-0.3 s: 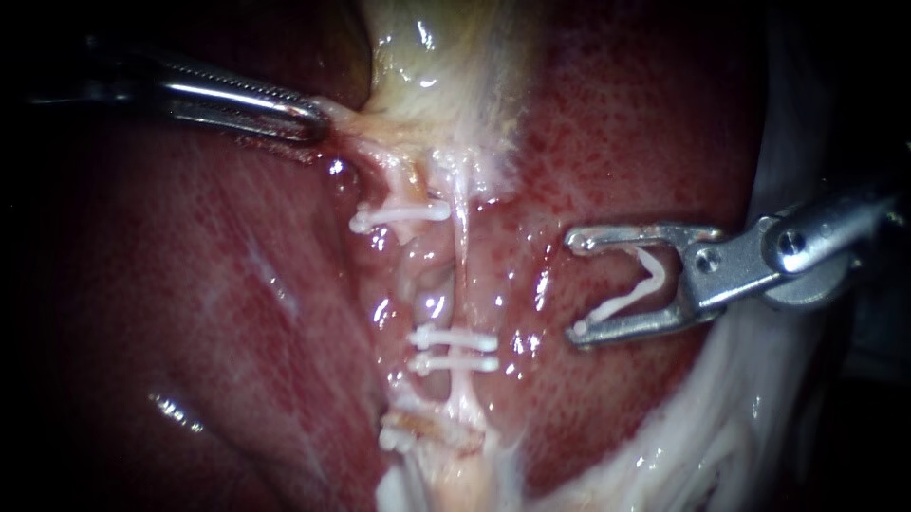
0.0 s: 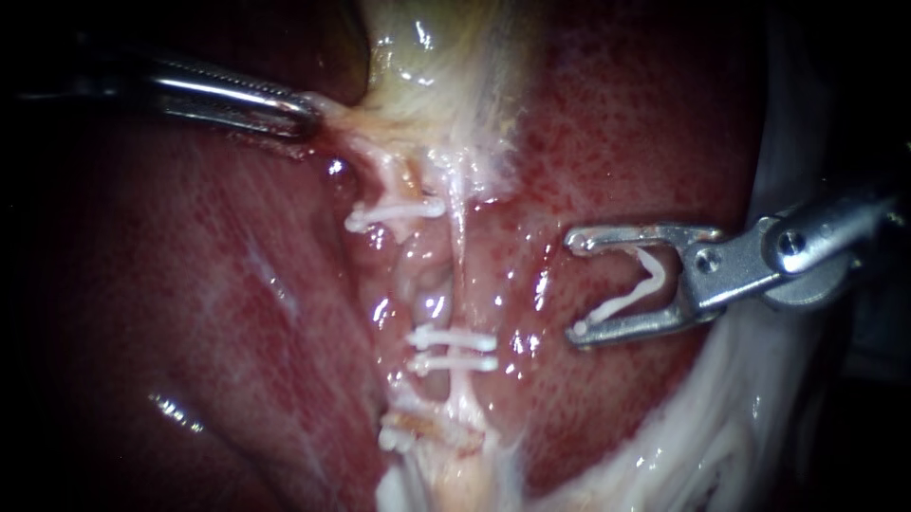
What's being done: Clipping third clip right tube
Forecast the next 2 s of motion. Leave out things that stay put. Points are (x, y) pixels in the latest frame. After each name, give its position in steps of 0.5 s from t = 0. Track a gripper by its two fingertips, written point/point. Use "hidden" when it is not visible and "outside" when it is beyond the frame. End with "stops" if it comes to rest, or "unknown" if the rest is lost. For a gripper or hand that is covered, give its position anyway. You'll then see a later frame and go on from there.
white surgical clip: (621, 280) (573, 287) (512, 282) (445, 271) (417, 276)
yellow-green gallbladder: (420, 77) (399, 71) (387, 67) stops
left gripper: (319, 112)/(313, 129) (282, 82)/(276, 102) (260, 65)/(253, 86) stops
right gripper: (568, 240)/(569, 336) (523, 250)/(520, 338) (467, 249)/(458, 326) (399, 244)/(389, 307) (360, 253)/(359, 311)

